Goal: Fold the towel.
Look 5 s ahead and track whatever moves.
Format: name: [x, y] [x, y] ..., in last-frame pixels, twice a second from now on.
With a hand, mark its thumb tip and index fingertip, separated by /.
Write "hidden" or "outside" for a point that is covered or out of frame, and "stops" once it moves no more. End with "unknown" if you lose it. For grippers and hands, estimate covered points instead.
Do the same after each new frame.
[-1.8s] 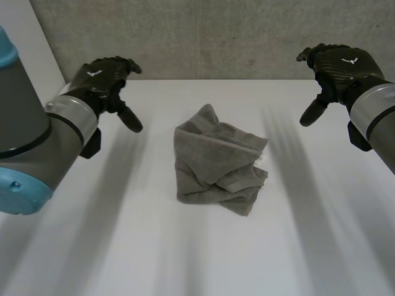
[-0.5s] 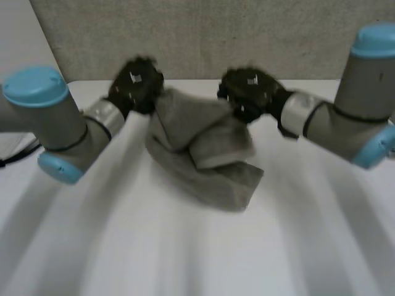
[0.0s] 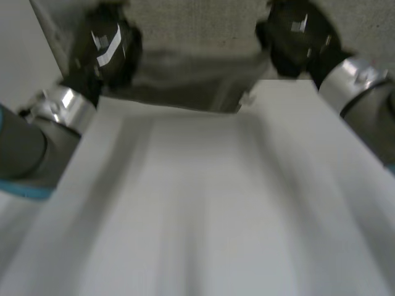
gray towel: [173, 77] [176, 152] [185, 154] [195, 156] [205, 156] [206, 146] [202, 129] [206, 151] [213, 188] [205, 154] [186, 53]
left robot hand: [128, 77]/[137, 62] [142, 179]/[149, 166] [130, 176]/[137, 164] [126, 177]/[133, 165] [119, 176]/[125, 164] [94, 152]/[101, 138] [60, 114]/[69, 99] [64, 126]/[73, 113] [90, 161]/[98, 150] [90, 125]/[99, 115] [69, 31]/[76, 19]
right robot hand: [275, 65]/[264, 49] [264, 173]/[254, 163] [287, 174]/[278, 165] [305, 169]/[297, 161] [320, 163]/[312, 156] [340, 136]/[331, 129] [365, 94]/[354, 86] [362, 105]/[351, 97] [341, 140]/[330, 132] [324, 128]/[314, 121] outside

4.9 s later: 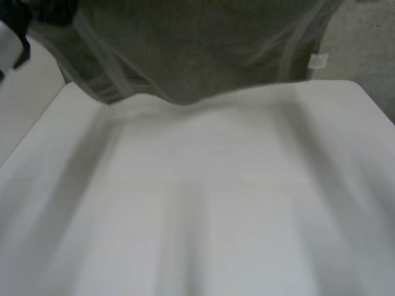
gray towel: [182, 40] [203, 104] [219, 157] [216, 160] [211, 159] [209, 158] [209, 158] [212, 159] [217, 161] [222, 163] [222, 163]
left robot hand: [65, 15]/[71, 3] [88, 93]/[95, 82] [109, 154]/[117, 144] [119, 148]/[128, 134] [116, 145]/[130, 113] [115, 148]/[129, 104] [115, 164]/[124, 114] [116, 173]/[121, 121] [116, 178]/[120, 125] [116, 183]/[120, 130] [163, 172]/[175, 118]
right robot hand: outside outside [345, 111]/[335, 103] [309, 123]/[298, 111] [302, 121]/[287, 93] [305, 134]/[286, 94] [324, 165]/[303, 123] [296, 174]/[275, 138] [235, 168]/[218, 143] [174, 161]/[160, 148] [261, 181]/[239, 137]

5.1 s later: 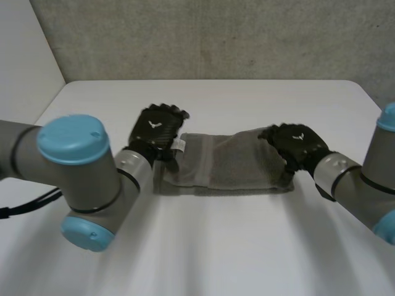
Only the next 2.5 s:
gray towel: [222, 163] [222, 163] [206, 164] [190, 164] [184, 168] [183, 170]
left robot hand: [175, 170]/[188, 116] [169, 183]/[180, 133] [160, 171]/[167, 121] [151, 160]/[154, 108] [155, 176]/[158, 130] [152, 164]/[156, 113]
right robot hand: [282, 185]/[260, 136] [288, 186]/[277, 173] [261, 176]/[247, 146] [235, 166]/[217, 120] [213, 175]/[198, 129] [220, 160]/[205, 110]

